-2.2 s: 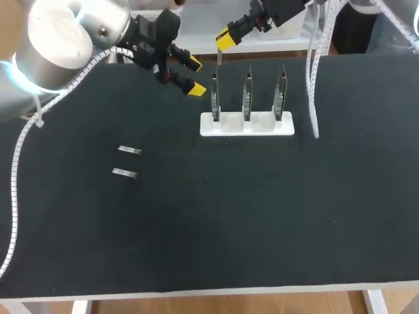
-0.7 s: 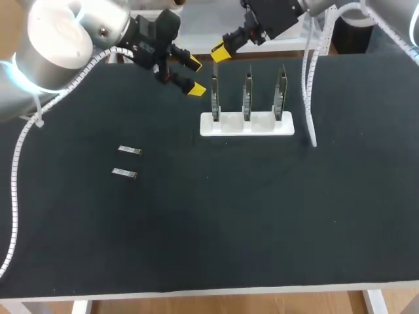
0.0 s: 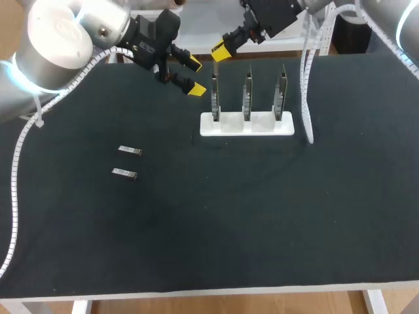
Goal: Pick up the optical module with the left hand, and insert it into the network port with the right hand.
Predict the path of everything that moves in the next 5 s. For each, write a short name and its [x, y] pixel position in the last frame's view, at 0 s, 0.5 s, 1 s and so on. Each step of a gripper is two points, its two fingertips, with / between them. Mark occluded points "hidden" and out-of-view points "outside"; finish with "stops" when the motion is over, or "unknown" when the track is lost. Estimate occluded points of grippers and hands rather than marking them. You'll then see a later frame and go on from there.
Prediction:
silver optical module: [216, 65] [216, 67] [215, 68] [215, 69] [215, 68] [215, 70] [215, 72] [215, 72] [215, 73] [215, 75] [215, 79]
robot's right gripper: [214, 57]/[214, 54] [214, 58]/[213, 55] [212, 58]/[212, 56] [212, 59]/[212, 56] [211, 58]/[211, 56] [211, 60]/[211, 57] [211, 62]/[211, 59] [211, 63]/[211, 60] [211, 62]/[211, 59] [212, 66]/[210, 57] [213, 67]/[211, 55]

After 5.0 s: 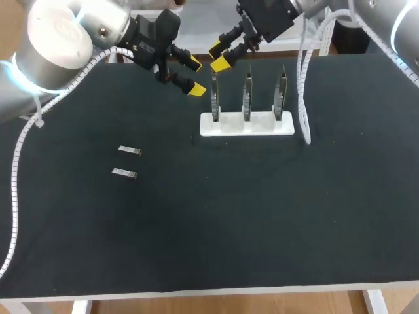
robot's right gripper: [213, 67]/[211, 55] [211, 61]/[211, 60] [215, 60]/[214, 60] [213, 64]/[213, 64] [212, 66]/[212, 66] [212, 68]/[212, 68] [212, 69]/[212, 69] [212, 70]/[212, 70] [212, 67]/[212, 67] [220, 54]/[220, 54] [248, 47]/[248, 47]

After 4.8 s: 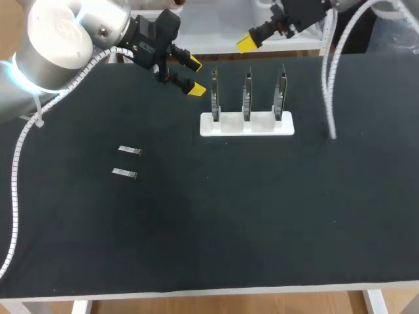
robot's left gripper: [199, 68]/[202, 91] [199, 68]/[202, 91] [199, 68]/[202, 91] [199, 68]/[202, 91] [199, 68]/[202, 91] [199, 68]/[202, 91] [199, 68]/[202, 91] [199, 68]/[202, 91] [199, 68]/[202, 91] [190, 68]/[188, 93] [175, 81]/[166, 105]
robot's right gripper: [238, 48]/[238, 48] [259, 46]/[259, 46] [274, 54]/[274, 54] [273, 57]/[273, 57] [273, 56]/[273, 56] [273, 57]/[273, 57] [274, 58]/[274, 58] [276, 61]/[274, 55] [277, 67]/[273, 50] stops

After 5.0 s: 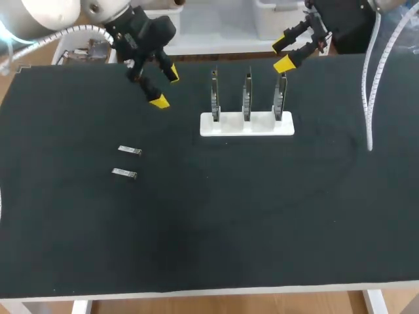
robot's left gripper: [175, 81]/[166, 105] [159, 96]/[155, 117] [151, 100]/[149, 124] [150, 100]/[148, 126] [147, 103]/[145, 130] [141, 121]/[131, 149] [131, 133]/[120, 160] stops

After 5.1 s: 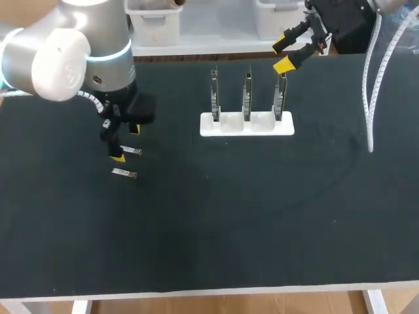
silver optical module: [130, 150] [130, 150] [130, 150] [130, 150] [130, 150] [130, 150] [130, 150] [132, 148] [131, 113] [133, 66] [148, 44]
robot's left gripper: [135, 133]/[122, 159] [136, 133]/[123, 159] [134, 135]/[123, 161] [131, 135]/[120, 161] [130, 135]/[119, 161] [131, 135]/[120, 161] [127, 142]/[122, 154] [125, 147]/[124, 150] [125, 120]/[125, 123] [125, 69]/[125, 71] [146, 52]/[145, 55]

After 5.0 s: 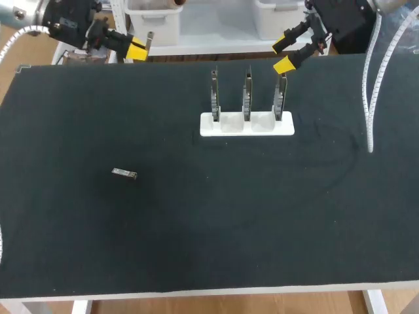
silver optical module: [148, 44] [162, 42] [160, 43] [187, 34] [211, 37] [230, 38] [239, 38] [246, 42] [250, 41] stops
robot's left gripper: [146, 52]/[145, 55] [160, 51]/[159, 53] [158, 53]/[157, 55] [186, 42]/[185, 45] [209, 45]/[209, 48] [229, 46]/[228, 49] [237, 45]/[237, 48] [246, 52]/[246, 54] [249, 50]/[249, 52] stops

